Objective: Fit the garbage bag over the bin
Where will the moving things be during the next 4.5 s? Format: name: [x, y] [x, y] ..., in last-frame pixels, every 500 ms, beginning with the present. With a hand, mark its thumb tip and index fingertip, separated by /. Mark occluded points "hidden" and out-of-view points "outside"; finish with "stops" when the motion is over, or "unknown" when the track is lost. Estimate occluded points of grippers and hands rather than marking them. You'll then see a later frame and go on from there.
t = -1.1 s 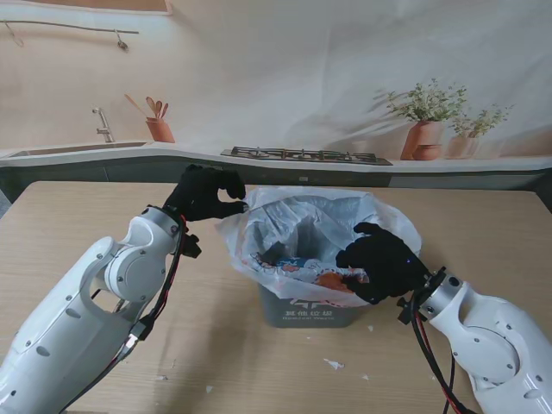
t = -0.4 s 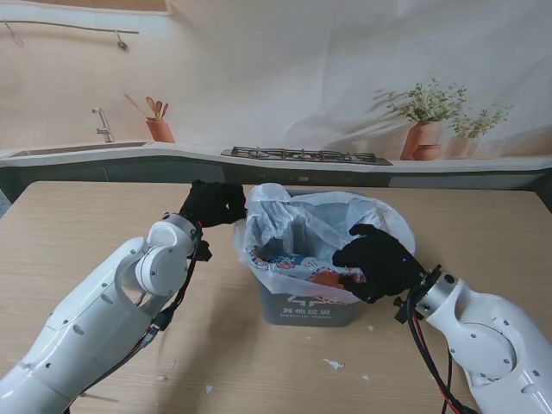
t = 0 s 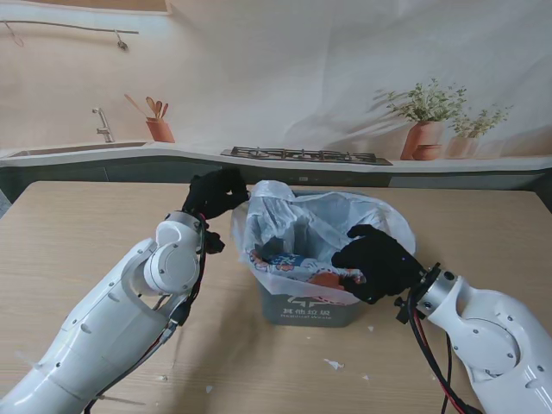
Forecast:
left robot hand: [248, 198]/[245, 191] [254, 190]/[254, 183] [251, 206]/[256, 194] [248, 194]/[242, 183] [233, 181]/[221, 154] [217, 222]/[207, 187] [216, 233]/[206, 197] [211, 241]/[203, 202] [210, 246]/[203, 212] [210, 247]/[204, 213]
right robot hand: [340, 279]/[335, 262] [340, 280]/[335, 262] [340, 280]/[335, 262] [340, 279]/[335, 260] [337, 277]/[331, 257] [333, 281]/[321, 249] [342, 270]/[329, 229] [384, 252]/[380, 202] [416, 260]/[414, 232] [406, 263]/[404, 238]

